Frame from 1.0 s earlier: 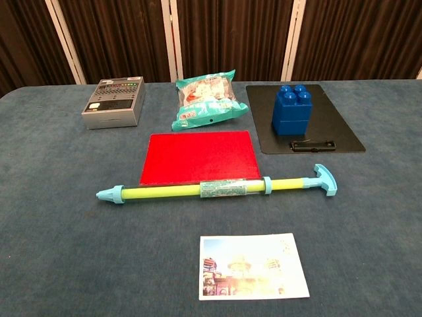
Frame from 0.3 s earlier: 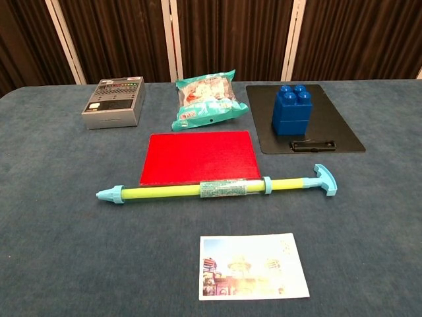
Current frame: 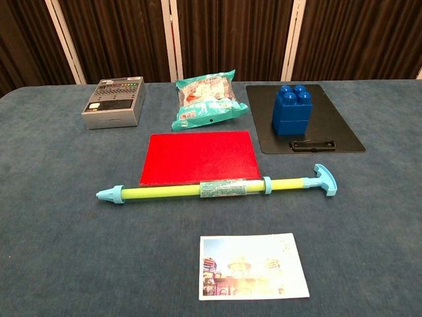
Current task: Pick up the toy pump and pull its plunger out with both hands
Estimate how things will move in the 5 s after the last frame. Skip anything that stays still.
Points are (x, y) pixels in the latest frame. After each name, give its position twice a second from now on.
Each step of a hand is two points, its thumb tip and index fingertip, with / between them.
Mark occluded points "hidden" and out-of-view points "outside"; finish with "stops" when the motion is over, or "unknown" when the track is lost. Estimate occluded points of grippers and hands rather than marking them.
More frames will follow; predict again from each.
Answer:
yellow and blue toy pump: (218, 189) (218, 189) (218, 189) (218, 189) (218, 189) (220, 189) (211, 176) (214, 168) (236, 184) (239, 192) (257, 181)
left robot hand: outside (68, 182)/(73, 141) (116, 192)/(122, 155) (137, 201)/(140, 171) (143, 204)/(144, 178) (146, 206)/(144, 185) (142, 196)/(136, 177) (147, 190)/(141, 170) (167, 203)/(160, 180) (137, 213)/(133, 185) (135, 207)/(133, 176)
right robot hand: outside outside outside outside outside outside outside outside (421, 192)/(395, 135) (421, 208)/(389, 144) (415, 206)/(393, 166)

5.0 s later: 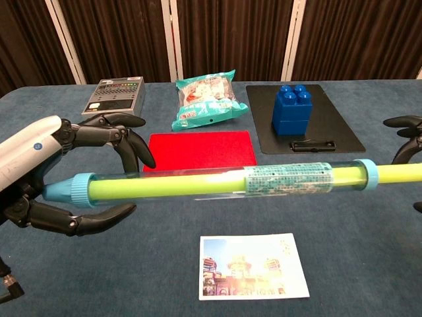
yellow and blue toy pump: (257, 181) (268, 182) (260, 163) (247, 135) (239, 116) (234, 105) (229, 88) (226, 83) (221, 89) (200, 110) (212, 149)
left robot hand: (135, 207)/(133, 176) (146, 209)/(143, 178) (118, 193)/(118, 163) (76, 167)/(77, 138) (31, 152)/(35, 122) (13, 143)/(17, 111) (0, 124)/(0, 91) (0, 117)/(0, 84) (6, 120)/(8, 87) (35, 123)/(48, 90) (43, 148)/(68, 103)
right robot hand: (415, 206)/(393, 166) (420, 187)/(385, 135) (421, 186)/(390, 134) outside outside outside outside outside outside outside outside

